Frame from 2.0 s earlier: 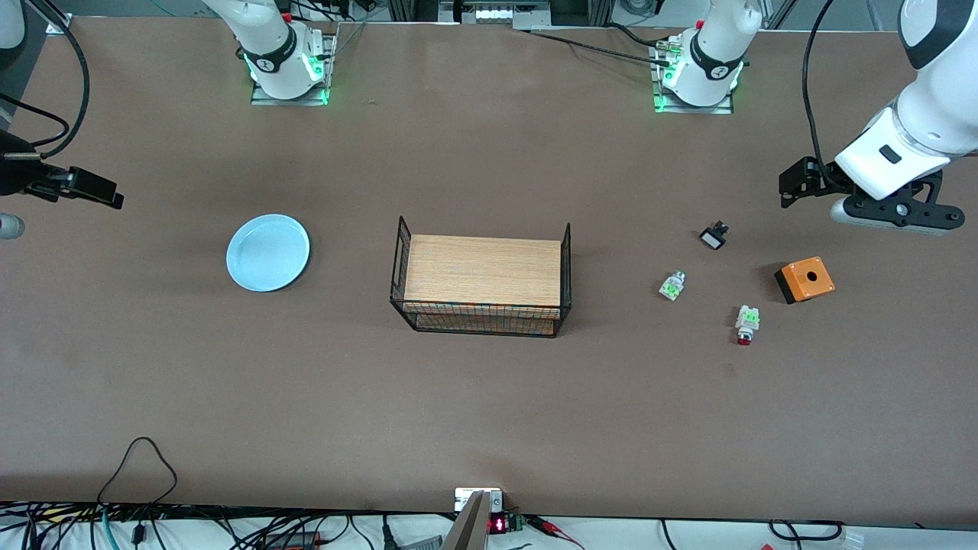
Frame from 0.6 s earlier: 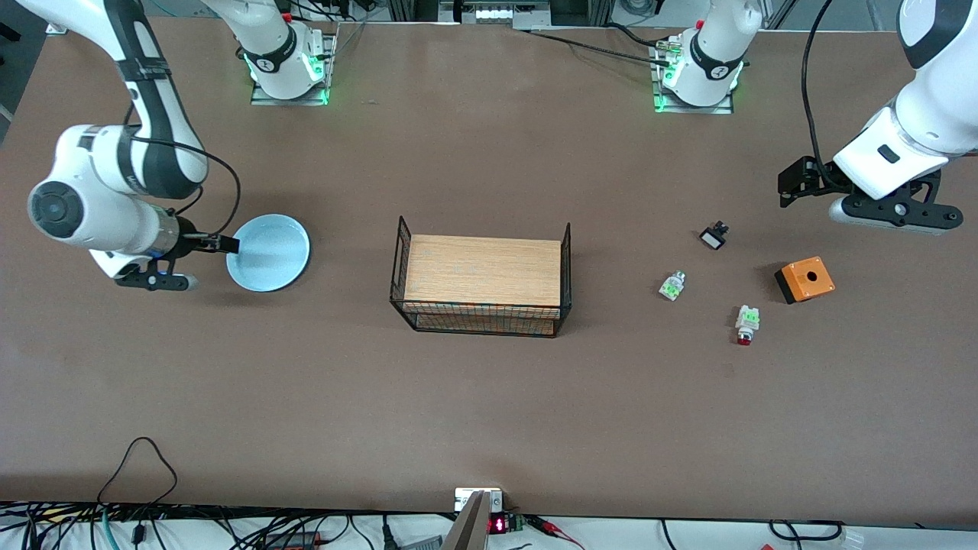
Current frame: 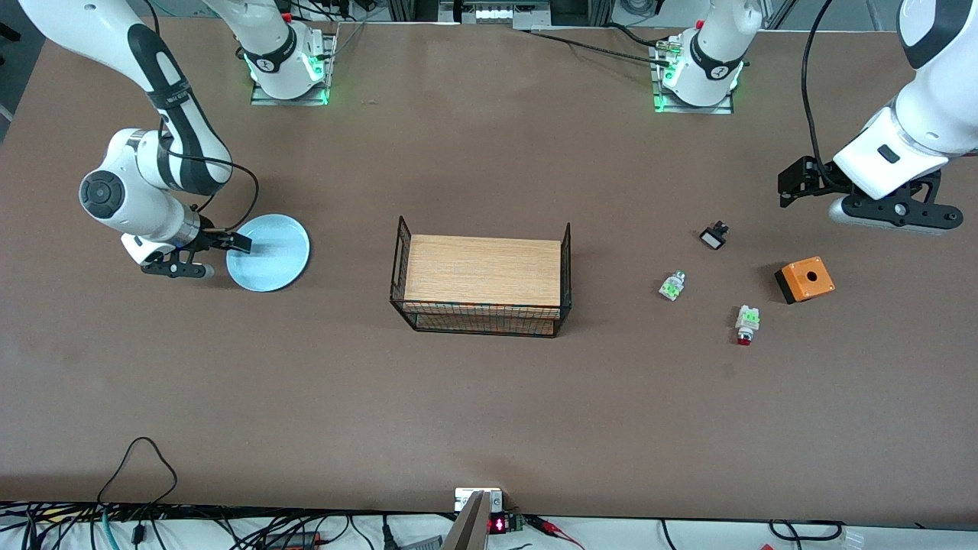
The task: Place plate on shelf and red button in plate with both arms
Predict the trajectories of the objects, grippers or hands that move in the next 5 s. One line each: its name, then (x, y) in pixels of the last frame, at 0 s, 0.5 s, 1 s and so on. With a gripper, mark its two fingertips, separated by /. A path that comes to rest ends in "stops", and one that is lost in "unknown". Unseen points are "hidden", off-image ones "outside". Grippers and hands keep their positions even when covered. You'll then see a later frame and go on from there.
light blue plate: (267, 252) (267, 252) (268, 252) (268, 251) (273, 241) (284, 222) (334, 206) (425, 212) (471, 234) (487, 251) (486, 258)
robot's right gripper: (208, 247)/(246, 250) (210, 250)/(244, 252) (225, 252)/(236, 252) (230, 252)/(231, 252) (209, 233)/(210, 233) (208, 206)/(209, 206) (291, 171)/(292, 171) (392, 170)/(393, 171) (449, 195)/(450, 196) (455, 217)/(456, 218) (452, 224)/(453, 225)

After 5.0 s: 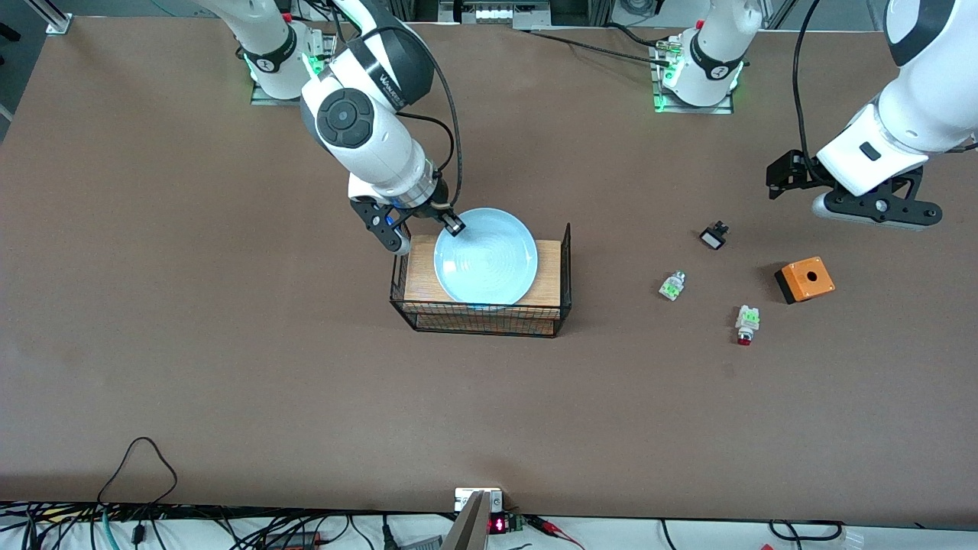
robot's left gripper: (773, 194)/(833, 202) (773, 194)/(834, 202) (773, 194)/(834, 202) (775, 194)/(835, 202) (776, 194)/(837, 202) (778, 195)/(839, 202) (770, 214)/(823, 218) (743, 301)/(789, 306) (733, 322)/(774, 332) (736, 325)/(754, 330) (749, 317)/(768, 322)
robot's right gripper: (453, 223)/(453, 224) (448, 229)/(448, 230) (440, 230)/(448, 240) (423, 214)/(454, 245) (365, 205)/(406, 231) (233, 235)/(286, 250) (79, 250)/(139, 256) (55, 227)/(115, 231) (70, 218)/(128, 222) stops

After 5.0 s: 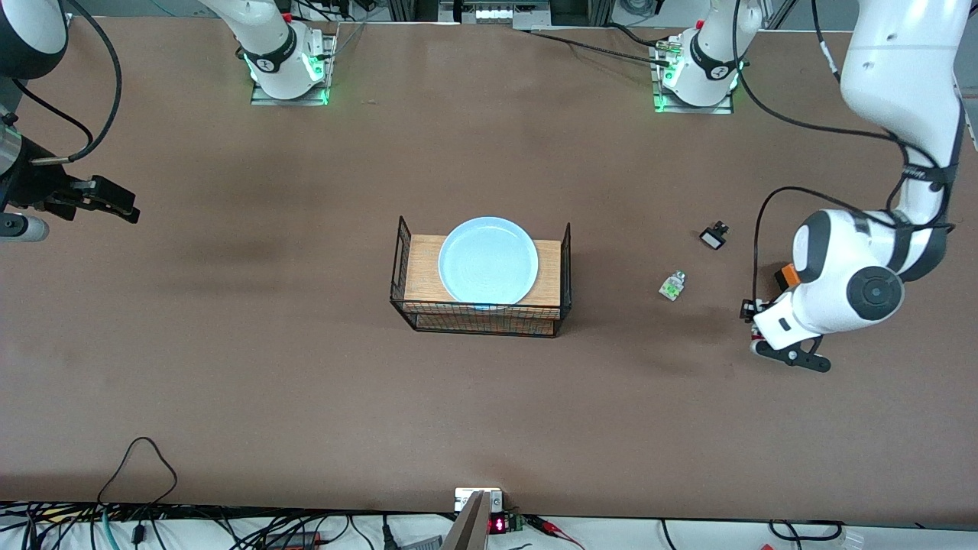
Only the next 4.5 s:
red push button with green-white body: (760, 321) hidden hidden hidden hidden hidden (495, 249) stops
robot's left gripper: (747, 319)/(766, 324) (735, 285)/(756, 291) (625, 230)/(647, 233) (507, 216)/(529, 216) (487, 249)/(507, 250) (478, 250)/(515, 252) (545, 262)/(598, 258) (649, 246)/(706, 246) (725, 237)/(786, 243) (792, 208)/(856, 210)

